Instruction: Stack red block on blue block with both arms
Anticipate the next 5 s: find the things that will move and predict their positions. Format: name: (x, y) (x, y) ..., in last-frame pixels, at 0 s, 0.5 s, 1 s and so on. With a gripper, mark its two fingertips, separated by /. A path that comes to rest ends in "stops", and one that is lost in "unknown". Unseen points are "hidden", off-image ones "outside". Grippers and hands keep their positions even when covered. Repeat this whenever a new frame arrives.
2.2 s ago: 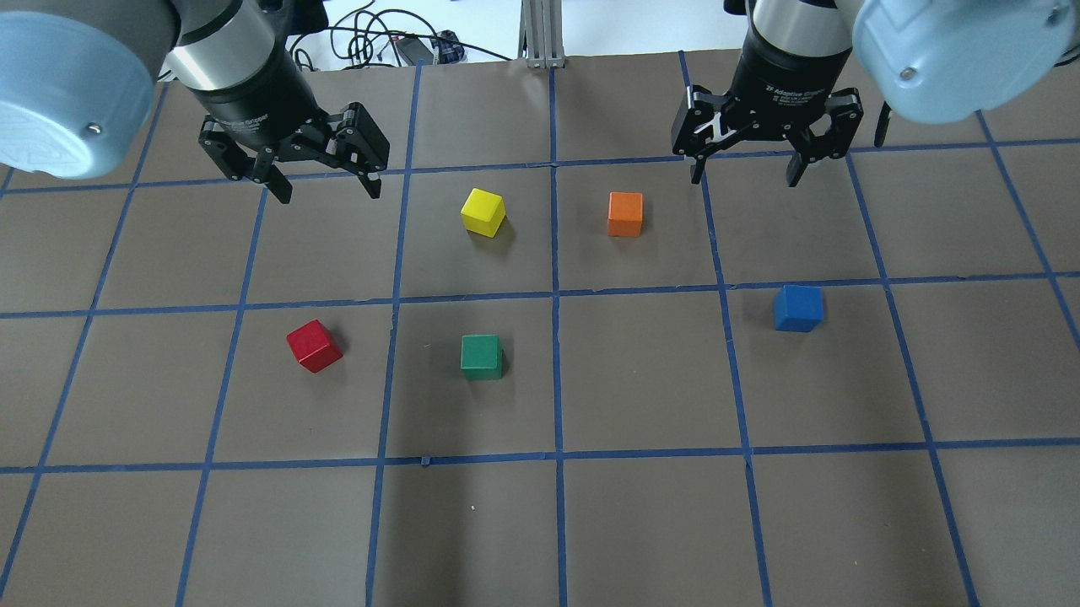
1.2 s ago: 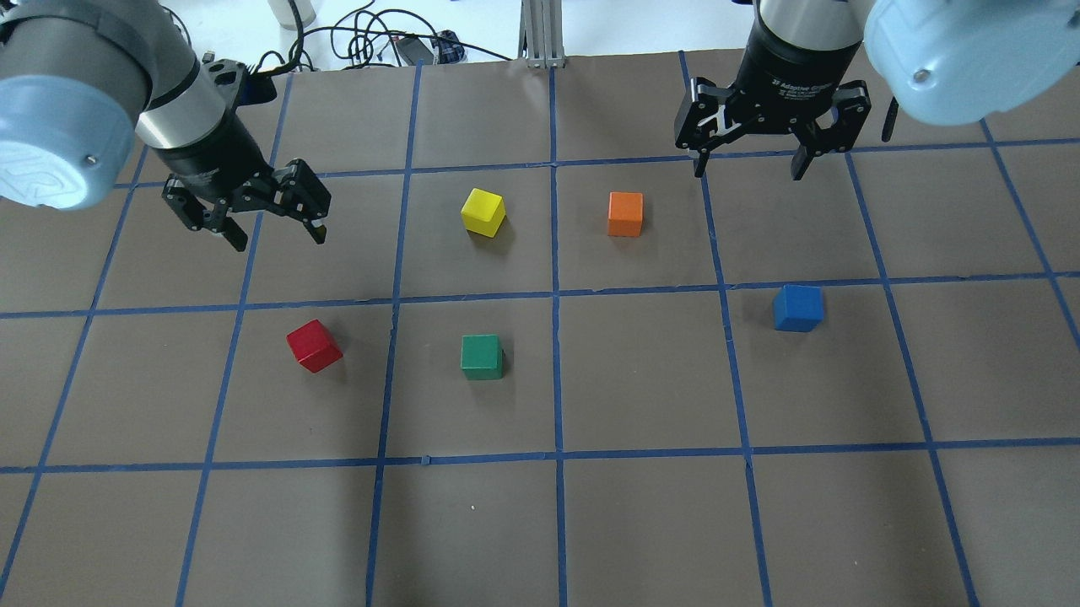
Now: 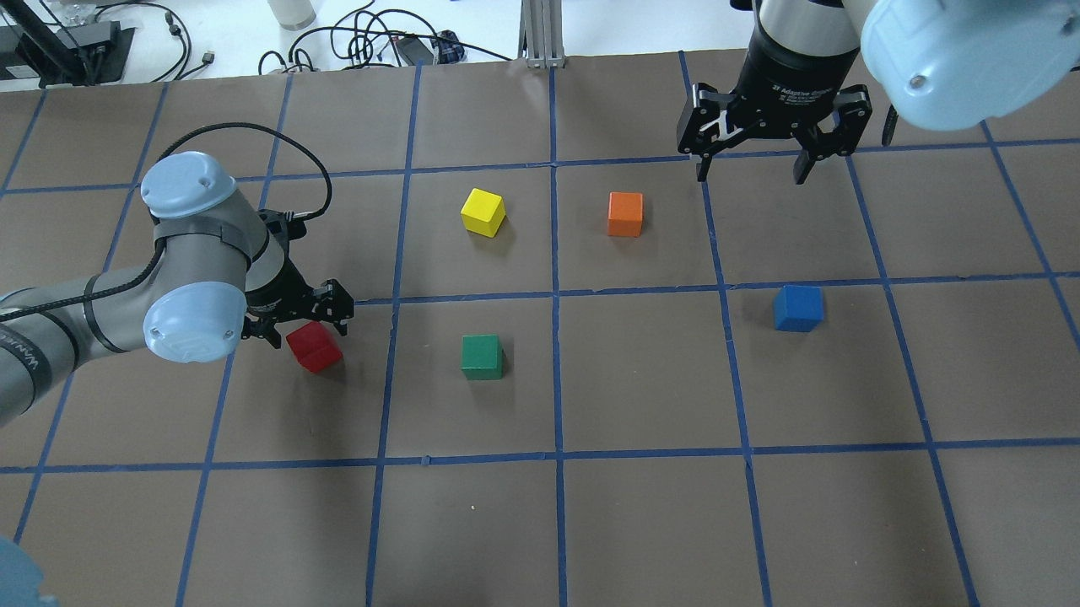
red block: (314, 346) (311, 347) (360, 309) (414, 267) (495, 252) (567, 286) (591, 310) stops
robot's left gripper: (282, 342)/(342, 330) (279, 351)/(333, 341) (292, 321)/(329, 315) (344, 248)/(382, 247) (477, 242)/(514, 241) (552, 284)/(588, 283) (573, 309)/(608, 307) (565, 307)/(615, 301) (492, 252)/(556, 248) (368, 214)/(439, 209) (306, 209)/(383, 205)
robot's right gripper: (705, 174)/(793, 177) (704, 183)/(792, 185) (704, 184)/(792, 186) (705, 183)/(793, 185) (707, 183)/(795, 184) (709, 183)/(797, 184) (710, 182)/(798, 183) (711, 182)/(799, 183) (695, 200)/(781, 202) (621, 259)/(697, 260) (591, 298)/(657, 297)

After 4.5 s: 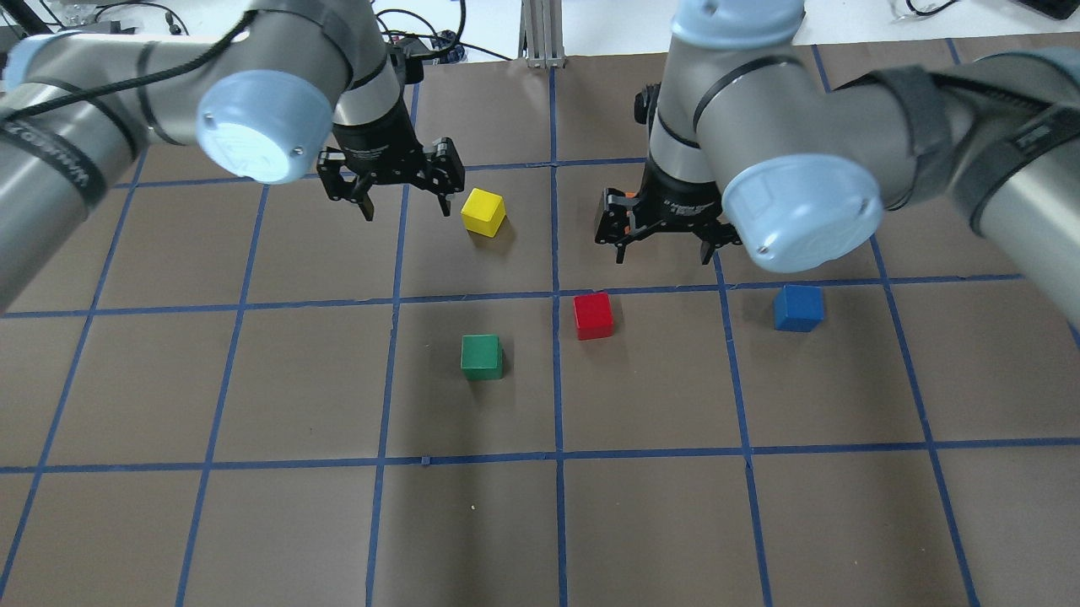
red block: (592, 315) (592, 315) (592, 315) (592, 315) (599, 306) (640, 287) (717, 277) (794, 272) (821, 277) (823, 287) (820, 288)
robot's left gripper: (373, 215)/(443, 210) (308, 209)/(385, 204) (282, 219)/(361, 215) (285, 234)/(363, 231) (283, 233)/(362, 230) (269, 207)/(350, 203) stops
robot's right gripper: (624, 256)/(701, 257) (592, 297)/(658, 297) (570, 309)/(632, 308) (564, 315)/(621, 313) (578, 311)/(613, 309) (614, 284)/(651, 282) (697, 277)/(737, 272) (779, 267)/(820, 266) (799, 276)/(839, 278) (804, 284)/(844, 285) (799, 285)/(839, 286)

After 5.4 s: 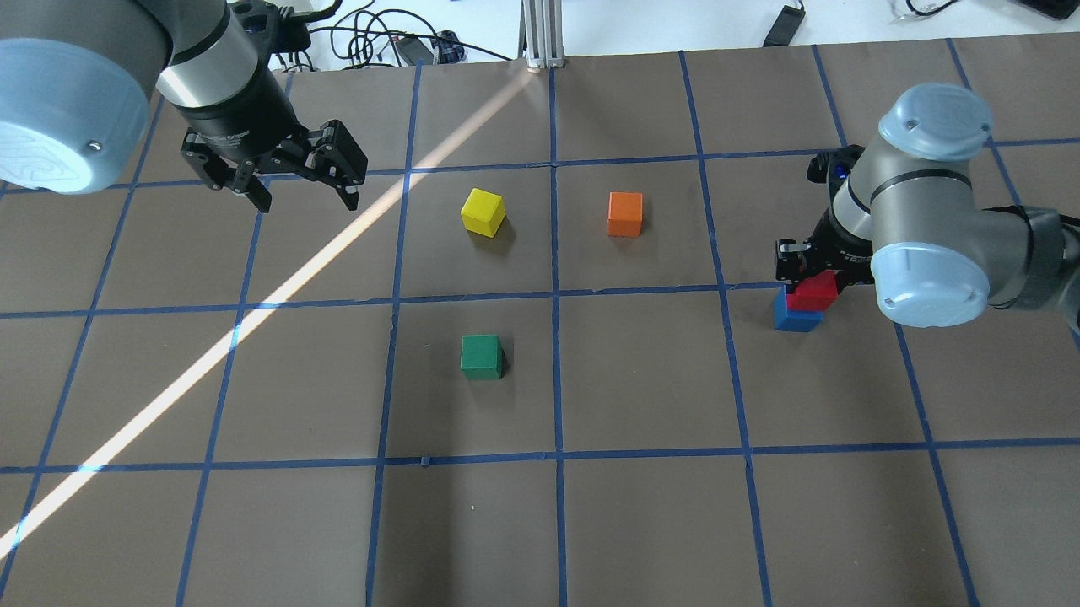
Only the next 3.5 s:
robot's left gripper: (272, 206)/(352, 203) (272, 203)/(353, 201) (273, 201)/(353, 199) (273, 201)/(353, 198) (273, 201)/(353, 198) (271, 196)/(352, 193) (265, 167)/(349, 164) (281, 174)/(364, 173)
robot's right gripper: (792, 285)/(831, 287) (791, 289)/(830, 291) (792, 291)/(831, 293) (791, 291)/(831, 293) (787, 284)/(845, 287) (799, 217)/(874, 218) (730, 168)/(817, 170) (714, 166)/(803, 169)

